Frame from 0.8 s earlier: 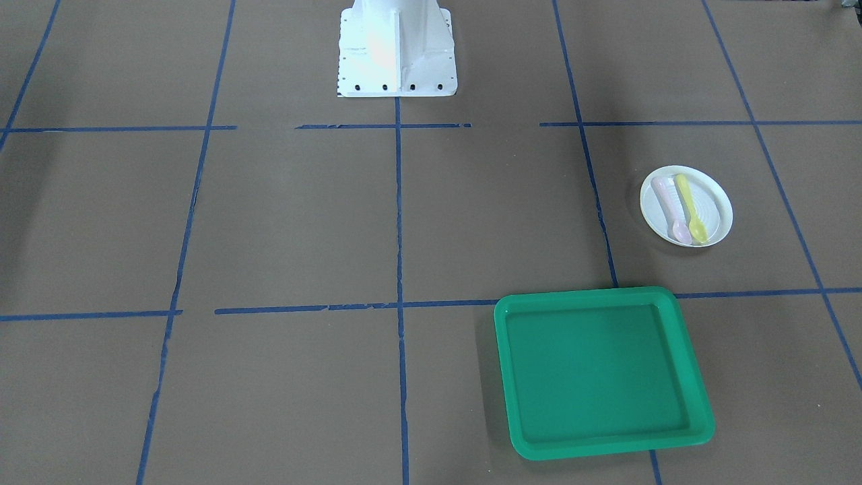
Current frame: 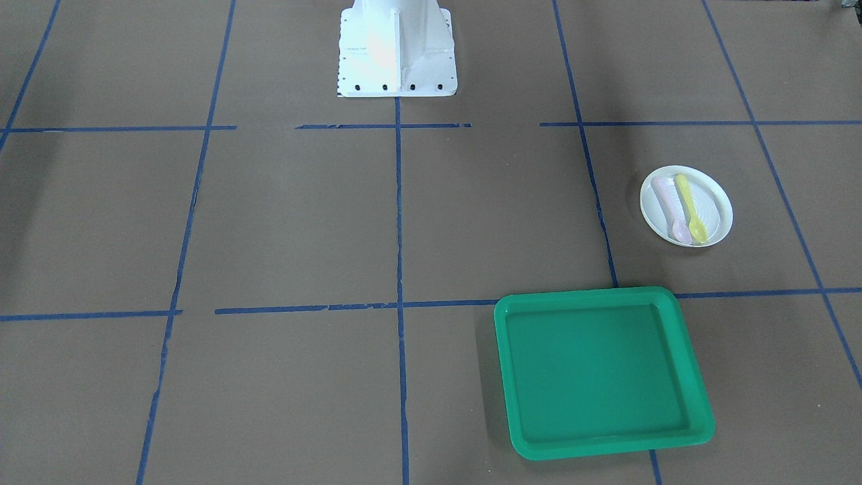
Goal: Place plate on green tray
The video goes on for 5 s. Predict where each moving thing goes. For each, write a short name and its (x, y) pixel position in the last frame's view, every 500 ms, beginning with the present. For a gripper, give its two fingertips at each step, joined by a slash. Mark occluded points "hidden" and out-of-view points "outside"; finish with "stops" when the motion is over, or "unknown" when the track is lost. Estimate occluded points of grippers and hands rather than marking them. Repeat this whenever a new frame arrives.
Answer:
white plate with plastic cutlery: (686, 206) (686, 206) (686, 206) (686, 206) (686, 206) (684, 204) (676, 196) (671, 219) (660, 284) (631, 348) (603, 358)
black robot gripper: outside outside outside (721, 205)/(726, 207) (721, 208)/(725, 210) (721, 208)/(723, 211) (714, 197)/(717, 199) (713, 217)/(716, 220) (706, 278)/(708, 282) (679, 341)/(682, 344) (654, 350)/(656, 353)

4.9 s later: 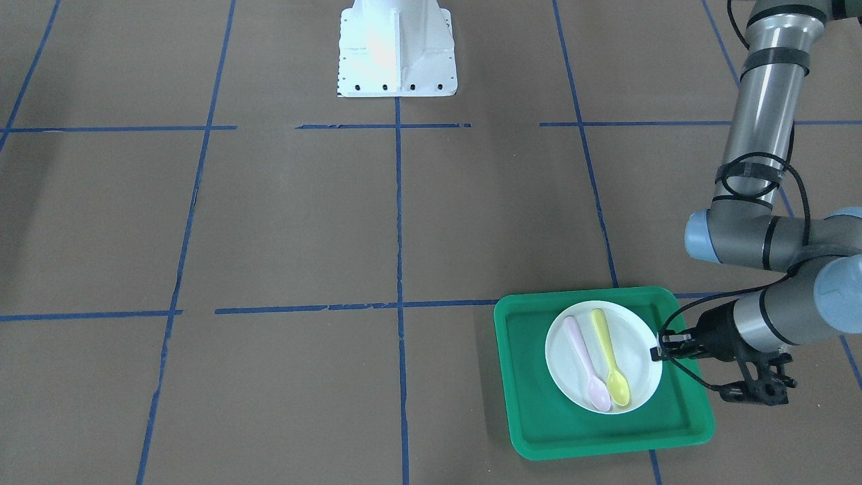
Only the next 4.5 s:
black robot gripper: (651, 353)/(653, 356) (672, 335)/(676, 338) (693, 317)/(698, 321) (704, 307)/(710, 311) outside outside outside outside outside outside

